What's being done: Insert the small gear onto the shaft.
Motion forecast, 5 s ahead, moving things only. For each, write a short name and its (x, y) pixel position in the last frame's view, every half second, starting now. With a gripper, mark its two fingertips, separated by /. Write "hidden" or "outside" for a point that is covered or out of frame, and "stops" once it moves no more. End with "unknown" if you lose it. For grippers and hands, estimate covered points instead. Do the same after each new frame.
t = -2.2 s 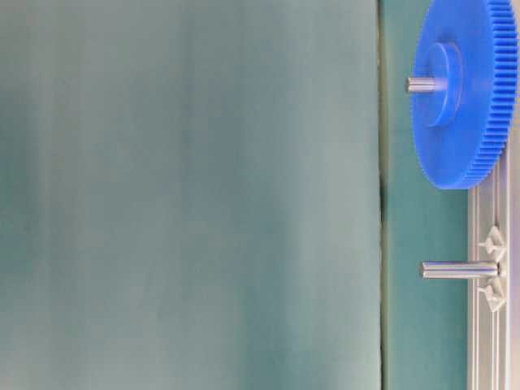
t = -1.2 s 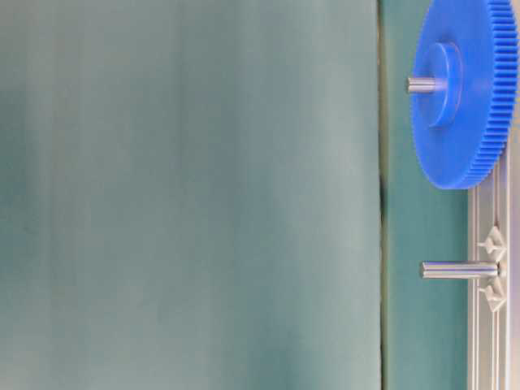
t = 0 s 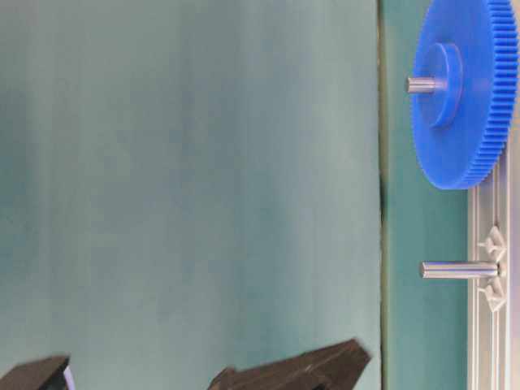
black robot gripper: (367, 353)/(361, 346) (446, 322)/(440, 314) (497, 300)/(491, 291) (513, 297)/(509, 288) outside outside outside outside outside outside outside

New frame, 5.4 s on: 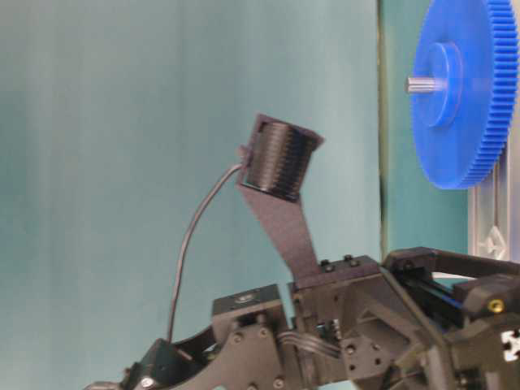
small blue gear: hidden hidden hidden hidden hidden hidden hidden (451, 283) (408, 285) (370, 275) (371, 277)
black robot gripper: outside outside outside outside outside outside outside (446, 284)/(427, 268) (402, 287)/(388, 269) (363, 276)/(353, 260) (366, 279)/(356, 262)

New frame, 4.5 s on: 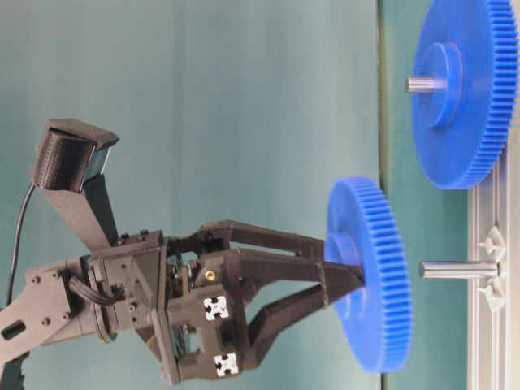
small blue gear: (370, 275) (371, 277) (412, 275) (425, 272) (435, 272) (436, 272) (436, 272) (443, 272) (478, 271) stops
black robot gripper: (363, 276)/(353, 260) (366, 279)/(356, 262) (408, 276)/(394, 261) (422, 272)/(408, 257) (432, 273)/(417, 257) (434, 273)/(418, 258) (433, 274)/(418, 259) (433, 289)/(408, 267) (427, 297)/(392, 269) (427, 296)/(392, 269) (400, 297)/(370, 273)

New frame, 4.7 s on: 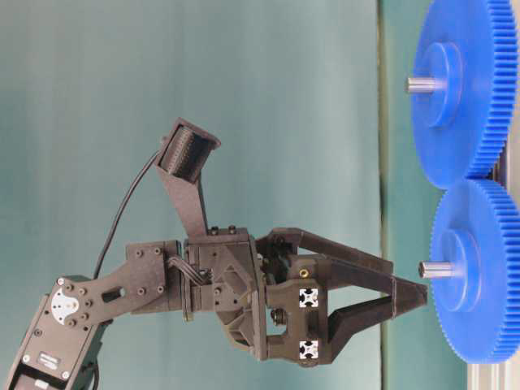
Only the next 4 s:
black robot gripper: (427, 295)/(392, 270) (384, 298)/(356, 275) (340, 299)/(318, 280) (299, 301)/(284, 283) (275, 296)/(264, 282) (276, 288)/(265, 277) (278, 288)/(267, 277) stops

